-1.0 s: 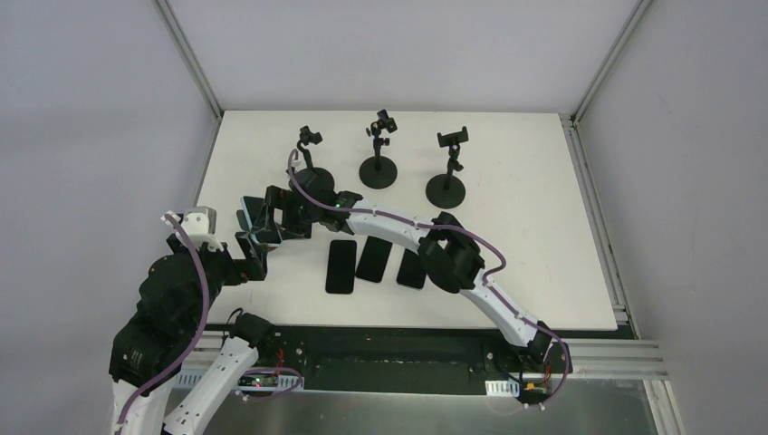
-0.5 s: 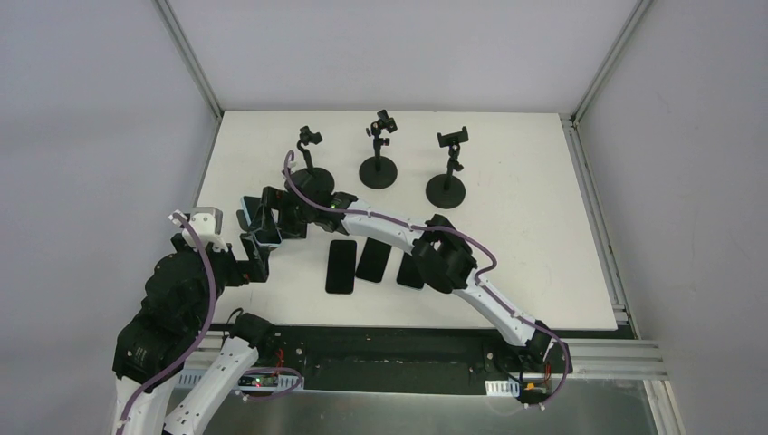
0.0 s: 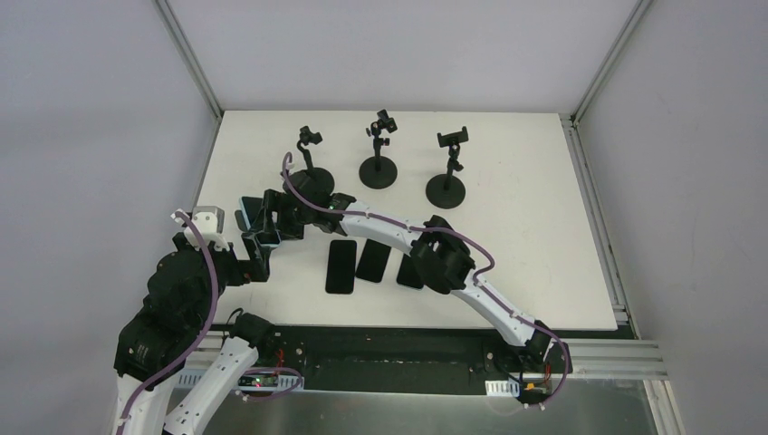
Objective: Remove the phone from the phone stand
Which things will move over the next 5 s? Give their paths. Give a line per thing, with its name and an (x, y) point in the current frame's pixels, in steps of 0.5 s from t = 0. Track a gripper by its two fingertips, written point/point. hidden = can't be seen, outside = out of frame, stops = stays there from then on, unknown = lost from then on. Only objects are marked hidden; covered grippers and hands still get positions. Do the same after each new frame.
phone with light blue case: (260, 221) (266, 225) (288, 222) (297, 222) (301, 225) (302, 226) (302, 226) (301, 225) (303, 226) (304, 226) (301, 221)
grey phone stand with round wooden base: (257, 232) (263, 235) (284, 232) (294, 232) (297, 235) stops
robot's right gripper: (252, 233)/(273, 238) (259, 238)/(280, 240) (278, 231)/(299, 238) (286, 229)/(305, 238) (291, 236)/(313, 243) (290, 236)/(316, 241) (290, 240)/(316, 245) (285, 239)/(312, 243) (290, 241)/(313, 245) (293, 244)/(315, 248) (288, 237)/(309, 241)

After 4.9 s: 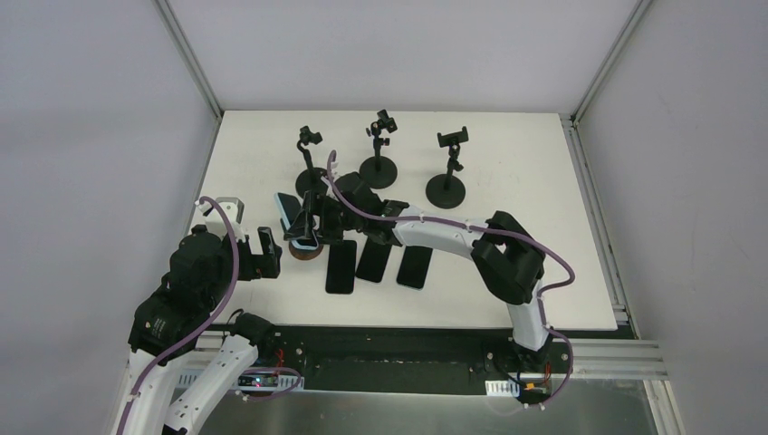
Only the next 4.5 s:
phone with light blue case: (296, 221) (337, 219) (417, 244) (456, 259) (452, 264) (449, 268) stops
robot's left gripper: (239, 243)/(279, 246) (239, 243)/(279, 245) (245, 242)/(284, 241) (252, 241)/(290, 239) (254, 243)/(291, 240) (254, 244)/(292, 242) (254, 244)/(291, 241) (250, 242)/(288, 238) (258, 244)/(295, 242) (251, 243)/(289, 239)
robot's right gripper: (286, 236)/(307, 240) (325, 235)/(346, 240) (405, 258)/(428, 266) (446, 276)/(474, 286) (437, 279)/(465, 285) (431, 280)/(460, 288) (430, 284)/(462, 292) (419, 263)/(450, 280) (441, 230)/(455, 256) (487, 220)/(488, 246)

